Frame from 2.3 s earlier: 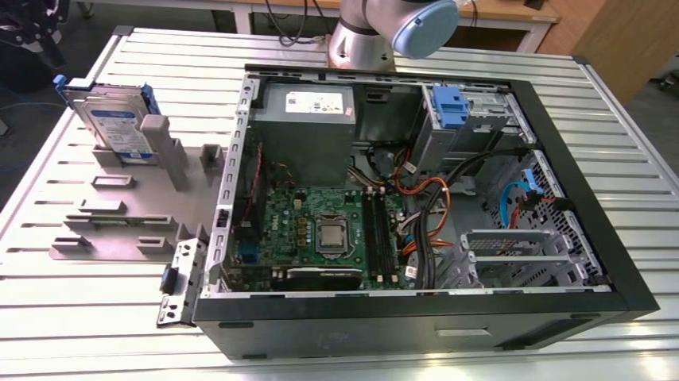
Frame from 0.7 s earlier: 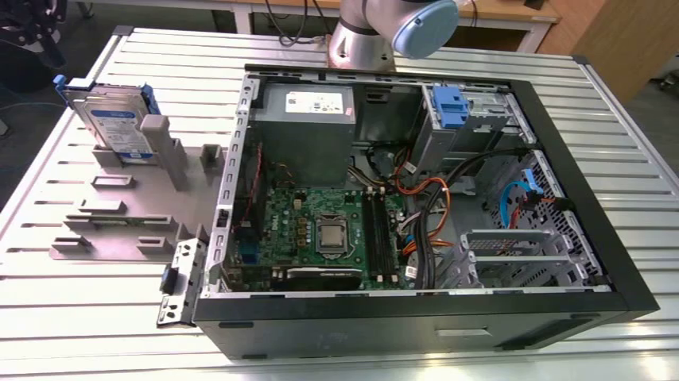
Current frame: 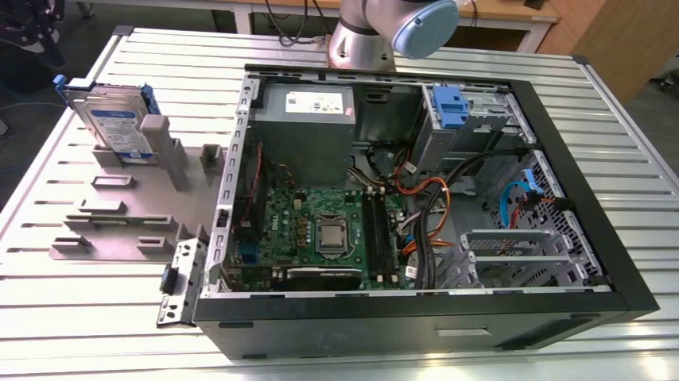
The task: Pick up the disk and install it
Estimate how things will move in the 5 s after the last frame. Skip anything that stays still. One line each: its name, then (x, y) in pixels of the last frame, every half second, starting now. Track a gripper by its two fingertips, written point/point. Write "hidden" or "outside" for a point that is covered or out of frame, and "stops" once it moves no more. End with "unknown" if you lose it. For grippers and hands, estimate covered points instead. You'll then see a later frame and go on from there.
gripper: (60, 66)/(60, 66) (61, 66)/(60, 67) (62, 67)/(60, 69) (69, 63)/(57, 73) (76, 60)/(53, 80) (81, 63)/(57, 86) (82, 67)/(61, 90) (85, 69)/(63, 92) (86, 70)/(65, 93) stops

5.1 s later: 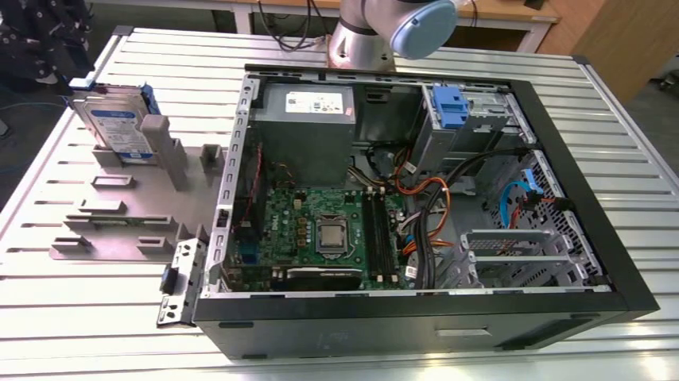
gripper: (90, 72)/(70, 95) (92, 73)/(72, 96) (94, 74)/(74, 97) (96, 77)/(77, 99) (98, 80)/(79, 102) (100, 82)/(81, 104) (100, 83)/(82, 106) (101, 85)/(82, 107) (101, 87)/(83, 109) stops

